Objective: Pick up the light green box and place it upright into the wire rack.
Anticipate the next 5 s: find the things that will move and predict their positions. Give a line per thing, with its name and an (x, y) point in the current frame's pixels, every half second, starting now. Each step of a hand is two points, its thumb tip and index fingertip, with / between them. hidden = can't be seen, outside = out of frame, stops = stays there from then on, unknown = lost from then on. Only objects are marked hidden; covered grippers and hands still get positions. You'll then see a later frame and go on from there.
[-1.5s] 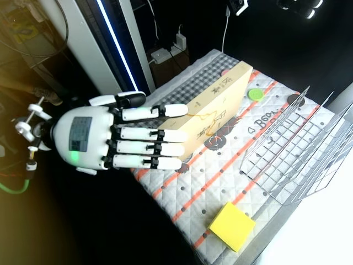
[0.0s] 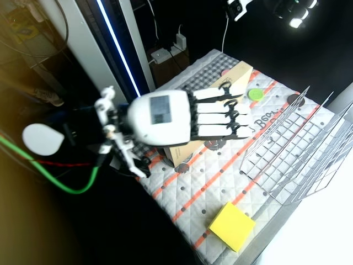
pale cream rectangular box: (205, 113) (204, 113) (203, 114) (207, 108) (214, 91) (223, 75) (241, 70) (263, 82) (274, 96) (279, 105) (281, 108)
left robot hand: (183, 99)/(244, 90) (182, 110)/(231, 109) (181, 115)/(212, 123) (184, 108)/(217, 114) (190, 88)/(230, 92) (197, 68)/(243, 71) (213, 62)/(261, 64) (238, 76)/(284, 82) (250, 97)/(292, 108) (255, 107)/(293, 119) (258, 109)/(296, 121)
right robot hand: (278, 15)/(294, 25) (277, 15)/(293, 25) (277, 15)/(294, 25) (278, 14)/(294, 24) (278, 14)/(294, 25) (278, 15)/(295, 25) (278, 15)/(295, 25) (278, 17)/(294, 26) (276, 20)/(291, 29) (276, 21)/(289, 32) (276, 22)/(289, 32)

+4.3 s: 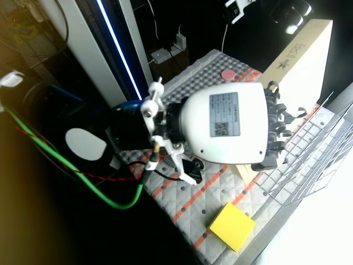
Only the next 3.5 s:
pale cream rectangular box: (277, 103) (281, 109) (281, 107) (282, 105) (286, 106) (285, 124) (285, 130) (285, 130)
left robot hand: (254, 106)/(292, 118) (258, 110)/(295, 122) (258, 107)/(297, 119) (255, 104)/(307, 115) (244, 102)/(335, 106) (232, 96)/(344, 86) (197, 91)/(284, 83) (156, 88)/(202, 86)
right robot hand: (276, 21)/(290, 31) (276, 22)/(289, 33) (276, 22)/(289, 32) (276, 22)/(289, 32) (275, 22)/(288, 32) (276, 22)/(288, 32) (276, 16)/(292, 23) (277, 8)/(296, 12)

